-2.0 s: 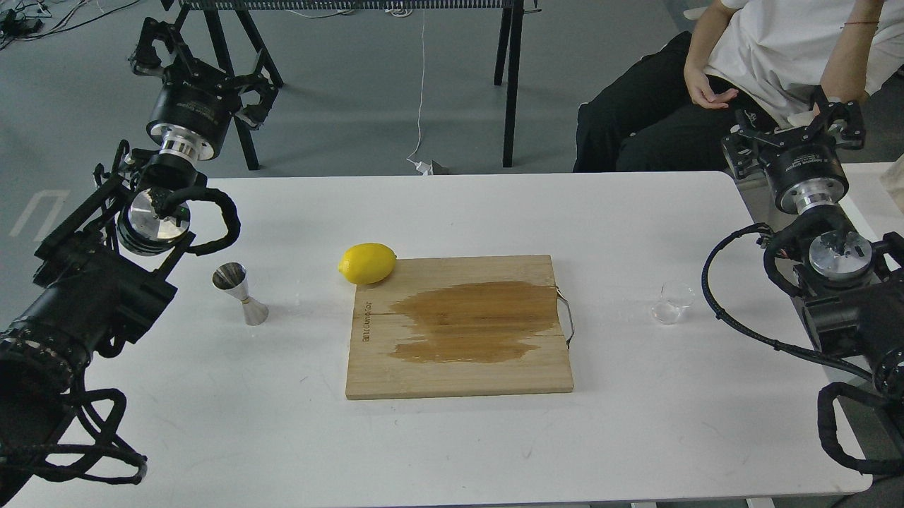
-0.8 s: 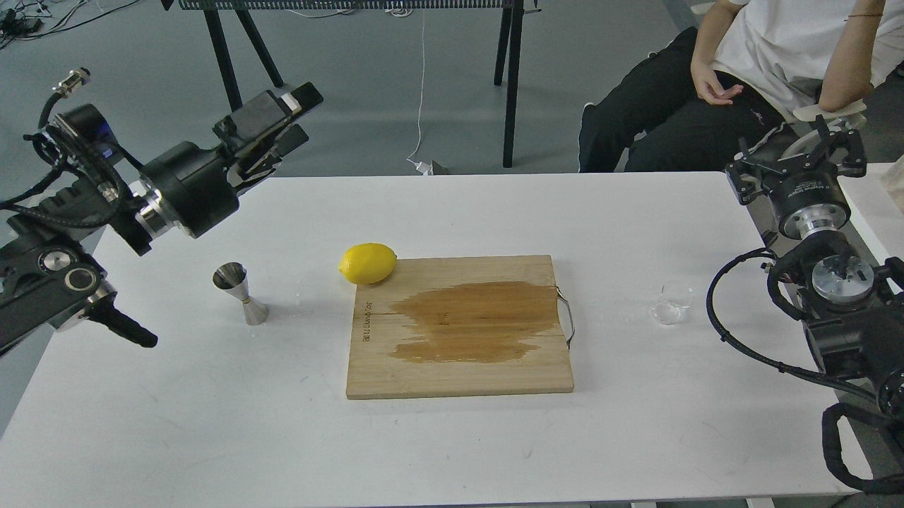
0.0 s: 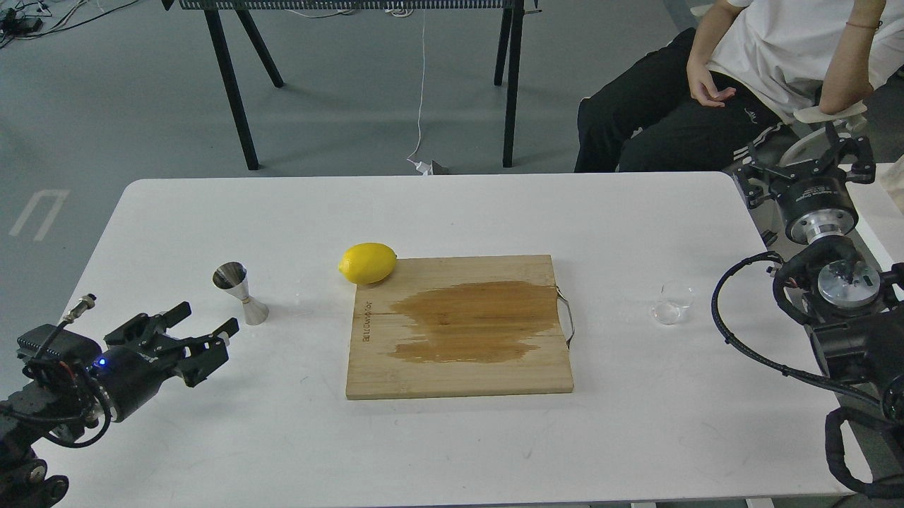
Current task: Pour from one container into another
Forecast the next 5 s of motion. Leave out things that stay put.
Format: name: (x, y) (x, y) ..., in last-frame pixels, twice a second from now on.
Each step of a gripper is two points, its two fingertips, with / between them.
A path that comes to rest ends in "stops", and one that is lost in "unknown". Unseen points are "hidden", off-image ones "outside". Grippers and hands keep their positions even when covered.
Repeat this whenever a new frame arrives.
steel jigger: (242, 294) (242, 294) (242, 294) (245, 295) (259, 265) (367, 200) (487, 261) (470, 274) (469, 281) stops
robot's left gripper: (233, 325)/(190, 309) (254, 300)/(212, 291) (263, 299)/(230, 291) (260, 295)/(253, 293) (267, 269)/(264, 268) (391, 202)/(388, 199) (497, 271)/(495, 268) (482, 285)/(478, 281) (484, 293)/(473, 282) (487, 299)/(468, 279) (494, 303)/(461, 267)
robot's right gripper: (828, 124)/(756, 141) (840, 124)/(766, 141) (841, 123)/(767, 140) (840, 125)/(767, 142) (841, 126)/(767, 143) (850, 127)/(775, 144) (856, 128)/(781, 145) (859, 129)/(784, 147) stops

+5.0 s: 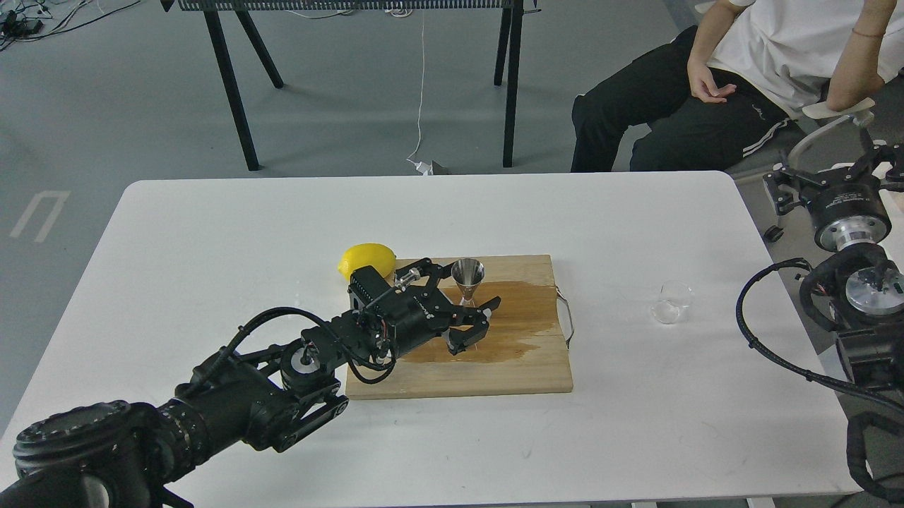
small clear glass cup: (674, 303) (674, 303) (674, 303) (674, 303) (674, 303) (674, 303) (674, 303) (674, 303) (674, 303) (670, 300) (630, 254)
robot's left gripper: (496, 304)/(463, 267) (423, 311)/(390, 275) (368, 201)/(327, 187) (205, 26)/(250, 84) (110, 83)/(187, 116) (123, 104)/(198, 132) (123, 106)/(197, 134) (125, 112)/(199, 140) (116, 121)/(189, 149) stops
robot's right gripper: (864, 130)/(788, 147) (879, 130)/(801, 147) (882, 115)/(801, 137) (836, 171)/(758, 190) (773, 256)/(706, 274) (731, 307)/(672, 317) (715, 315)/(661, 318) (694, 305)/(647, 307) (683, 300)/(649, 302) (676, 295)/(653, 296) (626, 244)/(605, 248)

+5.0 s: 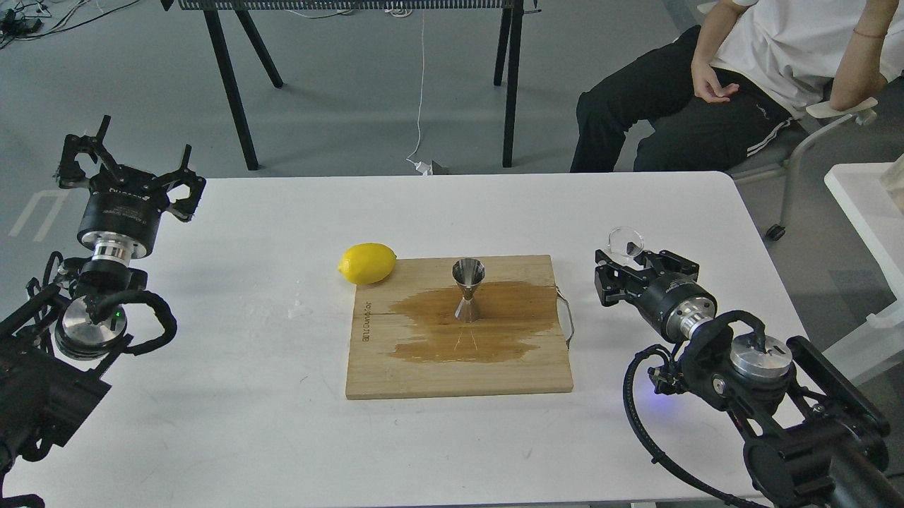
small clear glass cup: (626, 250) (532, 226) (514, 223) (509, 228) (495, 235) (489, 237) (481, 239) (475, 241) stops
robot's right gripper: (620, 237)/(598, 243) (526, 210)/(506, 226) (521, 206)/(503, 224) (518, 206)/(503, 227) (502, 211)/(492, 233) (490, 213)/(483, 234) (477, 219)/(474, 240) (483, 211)/(481, 232) (475, 208)/(475, 228) (471, 210)/(473, 229) (467, 215)/(472, 233)

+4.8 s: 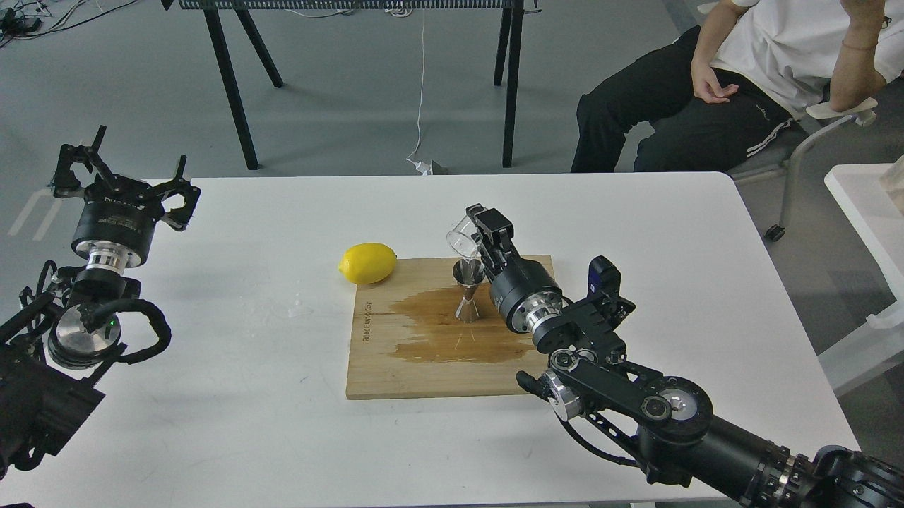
small clear glass cup: (469, 237) (468, 239) (466, 241) (462, 240) (465, 237) (485, 232) (537, 204) (585, 238) (633, 273) (651, 290) (651, 289)
robot's right gripper: (471, 208)/(475, 227) (466, 215)/(472, 232) (466, 214)/(473, 231) (456, 219)/(464, 234) (454, 217)/(463, 232) (481, 210)/(489, 226) (559, 173)/(551, 197) (640, 229)/(618, 243) (651, 271)/(629, 277) (658, 294)/(630, 300) (661, 284)/(632, 290)

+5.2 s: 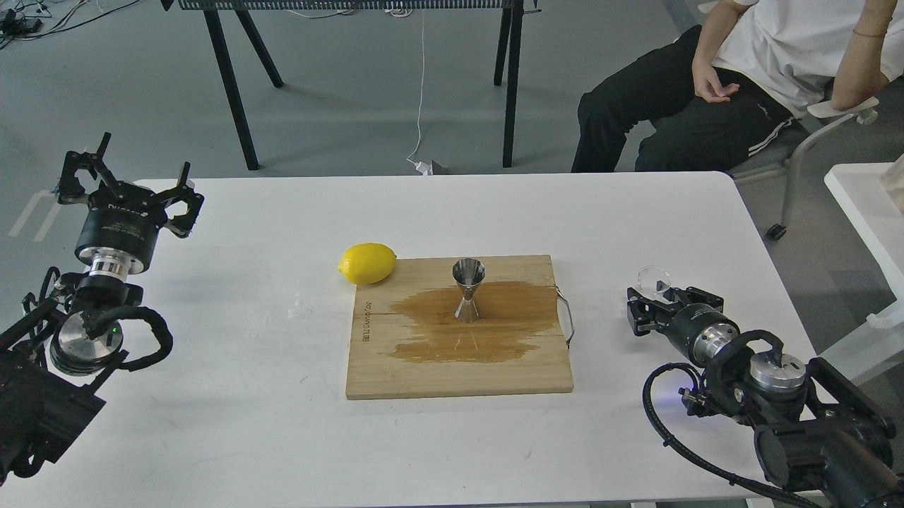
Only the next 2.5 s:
robot's right gripper: (658, 282)/(634, 287) (658, 280)/(635, 285) (658, 281)/(636, 286) (670, 281)/(630, 290) (673, 265)/(624, 277) (720, 148)/(660, 170)

